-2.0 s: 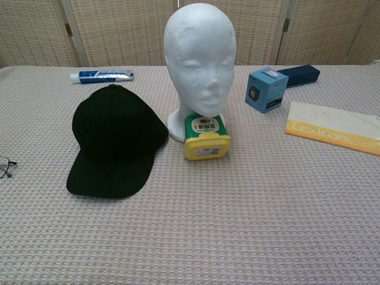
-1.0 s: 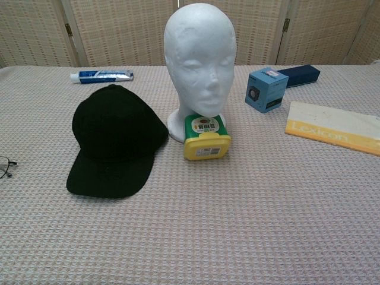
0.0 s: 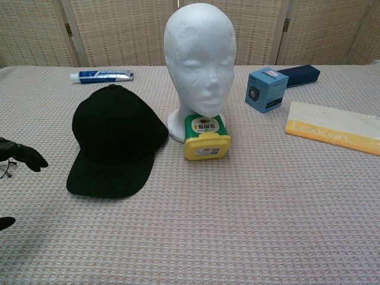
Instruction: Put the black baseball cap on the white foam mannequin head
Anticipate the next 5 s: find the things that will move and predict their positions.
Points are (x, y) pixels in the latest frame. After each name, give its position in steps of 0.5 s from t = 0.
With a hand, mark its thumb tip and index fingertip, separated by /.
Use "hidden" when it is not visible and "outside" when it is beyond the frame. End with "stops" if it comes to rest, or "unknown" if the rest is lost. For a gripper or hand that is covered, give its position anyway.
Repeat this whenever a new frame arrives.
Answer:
silver and black robot hand: (14, 220)/(47, 165) (51, 224)/(81, 167) (76, 217)/(106, 164) (88, 213)/(117, 163) (94, 208)/(121, 161) (98, 204)/(123, 160) (102, 203)/(125, 161) (104, 199)/(125, 159) (104, 196)/(125, 157) (104, 192)/(123, 156) (107, 183)/(115, 165)

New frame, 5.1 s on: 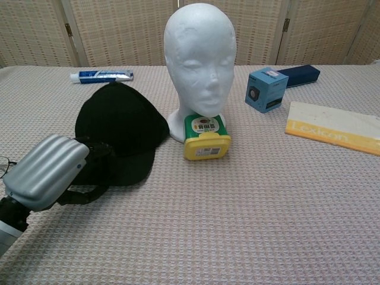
black baseball cap: (118, 135) (109, 116) (103, 100) (93, 91) (76, 71) (59, 42) (79, 11) (118, 3) (154, 0) (201, 0) (205, 0)
silver and black robot hand: (108, 182)/(113, 166) (90, 156)/(90, 145) (63, 128)/(61, 119) (29, 97)/(28, 88) outside outside outside outside outside outside outside

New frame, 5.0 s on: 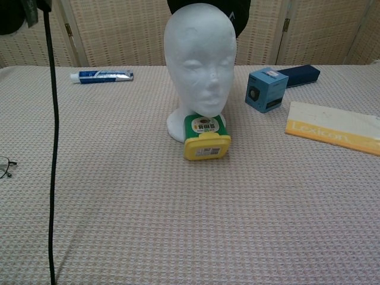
black baseball cap: (205, 0) (206, 0) (202, 1) (207, 10) (209, 26) (210, 32) (207, 36) (201, 44) stops
silver and black robot hand: outside outside outside outside (173, 8)/(179, 0) (166, 29)/(180, 7) (151, 63)/(179, 22) (140, 85)/(173, 36) (119, 93)/(157, 37) (81, 95)/(113, 31) (50, 96)/(77, 21)

